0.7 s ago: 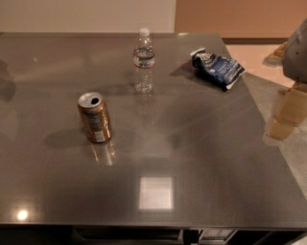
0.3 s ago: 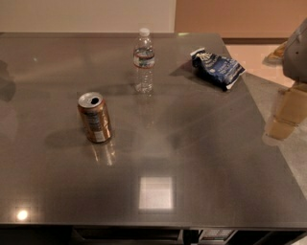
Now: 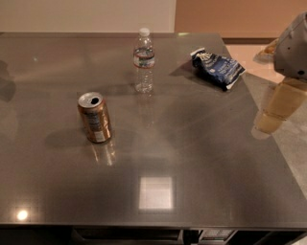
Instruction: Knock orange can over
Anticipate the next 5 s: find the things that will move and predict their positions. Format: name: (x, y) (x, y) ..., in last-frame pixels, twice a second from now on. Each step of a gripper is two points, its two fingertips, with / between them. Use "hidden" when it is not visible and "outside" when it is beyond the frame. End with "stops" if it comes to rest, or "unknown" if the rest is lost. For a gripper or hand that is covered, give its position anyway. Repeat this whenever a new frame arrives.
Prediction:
robot gripper: (259, 134)/(256, 58) (227, 125)/(228, 57) (194, 123)/(200, 58) (162, 127)/(173, 62) (140, 131)/(153, 67) (122, 133)/(137, 71) (107, 134)/(125, 74) (97, 135)/(117, 77) (89, 133)/(109, 81) (85, 126)/(98, 91) (87, 119)/(95, 95)

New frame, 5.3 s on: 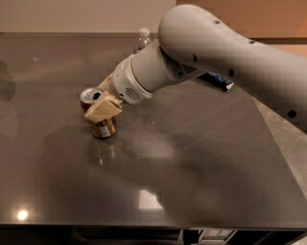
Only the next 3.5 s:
orange can: (98, 113) (115, 107) (132, 101) (143, 109) (151, 117) (157, 121) (158, 122) (156, 123)
robot gripper: (88, 116)/(96, 93) (106, 113)/(110, 91) (123, 110)/(124, 88) (137, 119)/(134, 96) (146, 128)/(141, 104) (153, 133)/(147, 109) (157, 137)/(145, 103) (159, 141)/(142, 98)

